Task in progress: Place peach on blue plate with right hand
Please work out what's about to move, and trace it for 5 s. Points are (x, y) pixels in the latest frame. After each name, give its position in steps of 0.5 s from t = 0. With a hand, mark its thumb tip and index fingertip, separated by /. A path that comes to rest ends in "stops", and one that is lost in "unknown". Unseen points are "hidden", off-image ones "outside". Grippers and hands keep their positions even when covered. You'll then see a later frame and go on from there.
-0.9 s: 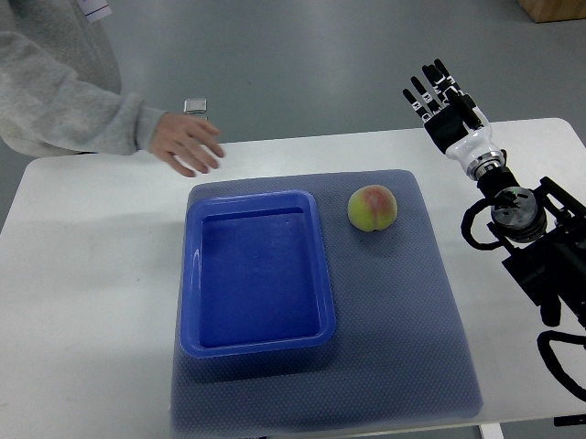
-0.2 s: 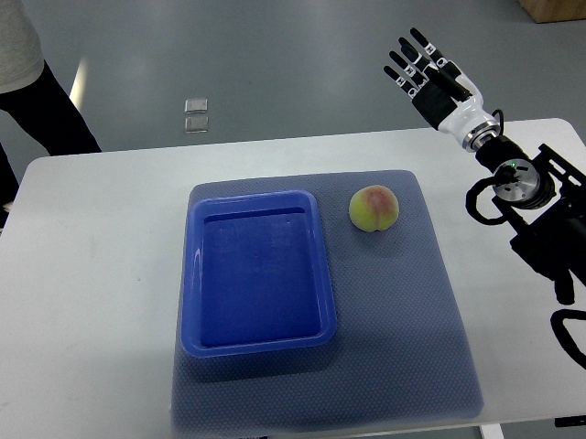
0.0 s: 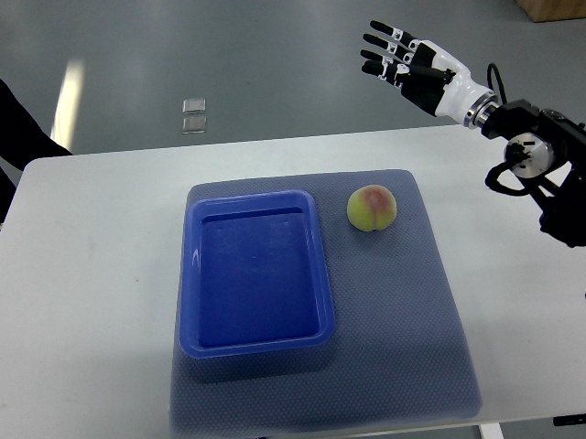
yellow-red peach: (373, 208) (373, 208) (372, 208) (372, 209) (369, 211) (367, 133) (348, 116) (305, 189) (262, 262) stops
right black-and-white robot hand: (400, 73)/(372, 24) (394, 155)/(356, 111) (388, 209)/(346, 170) (380, 222)/(345, 186) (368, 228)/(345, 200) (370, 155)/(337, 121) (353, 139)/(315, 103) (308, 209)/(275, 178) (263, 279)/(234, 252) (283, 214)/(242, 165) (357, 66)/(323, 11)

